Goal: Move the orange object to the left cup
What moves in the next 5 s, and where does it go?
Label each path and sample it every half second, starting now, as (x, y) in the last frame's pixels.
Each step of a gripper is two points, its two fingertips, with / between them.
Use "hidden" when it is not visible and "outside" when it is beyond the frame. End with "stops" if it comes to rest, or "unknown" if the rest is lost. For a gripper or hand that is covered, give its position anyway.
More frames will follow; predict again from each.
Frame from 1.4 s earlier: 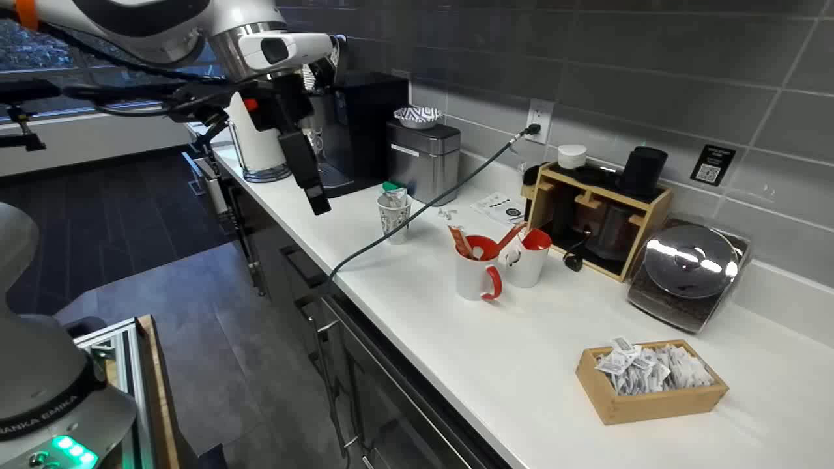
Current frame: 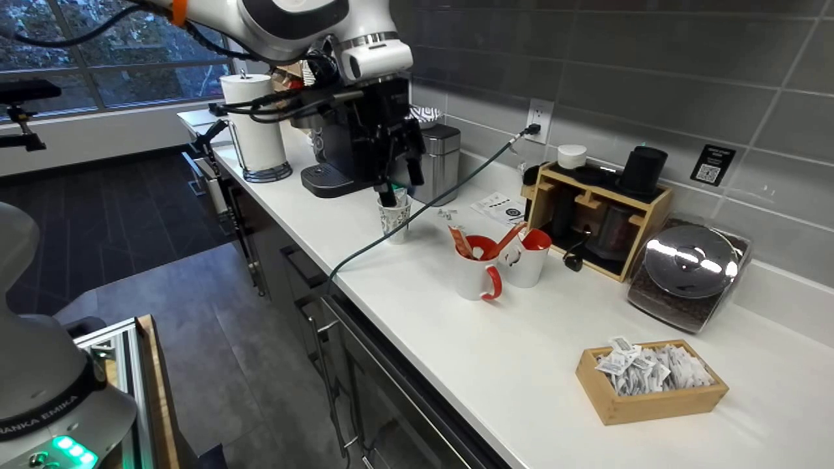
long orange packet: (469, 259) (469, 259) (469, 259) (469, 259) (469, 259) (472, 255) (480, 233) (474, 195) (436, 165) (379, 145) (363, 143)
gripper: (393, 205)/(418, 186) (398, 220)/(427, 199) (416, 225)/(448, 201) (435, 228)/(468, 204) (450, 233)/(483, 210) (462, 233)/(476, 224) (479, 205)/(482, 204) (472, 159)/(475, 157) (425, 119)/(428, 117) (352, 99)/(354, 97) (352, 115)/(353, 113)

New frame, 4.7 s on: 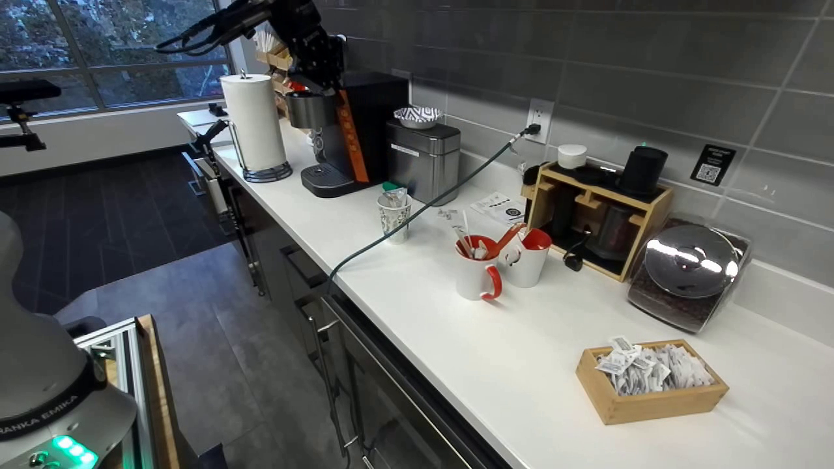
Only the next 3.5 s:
long orange packet: (352, 135) (371, 151) (384, 169) (383, 161) (382, 155) (380, 165) (380, 177) (377, 184)
gripper: (343, 106)/(345, 104) (362, 121)/(363, 119) (374, 139)/(375, 137) (374, 134)/(375, 132) (370, 123)/(370, 122) (370, 135)/(370, 134) (371, 149)/(372, 146) (373, 152)/(381, 138)

